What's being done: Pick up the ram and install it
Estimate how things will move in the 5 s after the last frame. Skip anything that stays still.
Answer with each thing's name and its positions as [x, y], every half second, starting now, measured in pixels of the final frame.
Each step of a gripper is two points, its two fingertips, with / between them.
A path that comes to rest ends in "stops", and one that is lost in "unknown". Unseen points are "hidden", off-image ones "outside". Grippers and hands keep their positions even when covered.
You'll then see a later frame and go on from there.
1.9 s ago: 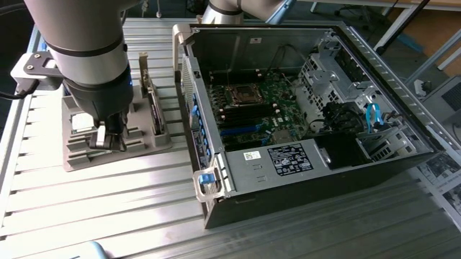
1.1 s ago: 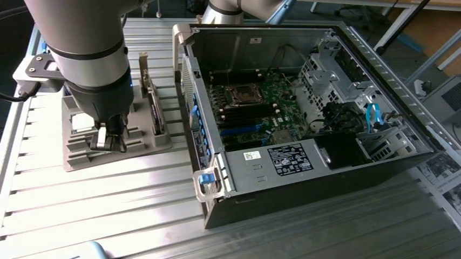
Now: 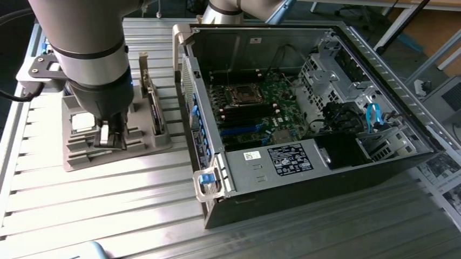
gripper: [121, 136]/[119, 148] [121, 137]/[121, 150] [120, 139]/[122, 151] [120, 140]/[123, 152] [120, 141]/[123, 153] [120, 143]/[123, 154] [119, 143]/[122, 154] [118, 143]/[121, 154] [117, 140]/[121, 151] [116, 139]/[119, 150] [112, 140]/[116, 150]

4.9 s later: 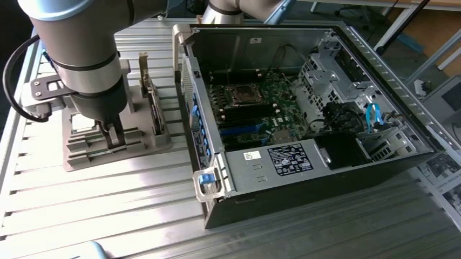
gripper: [113, 140]/[116, 150] [110, 140]/[113, 151] [108, 142]/[111, 152] [107, 143]/[110, 153] [107, 144]/[110, 154] [107, 144]/[110, 155] [107, 144]/[110, 155] [107, 144]/[110, 155] [108, 149]/[109, 151] stops

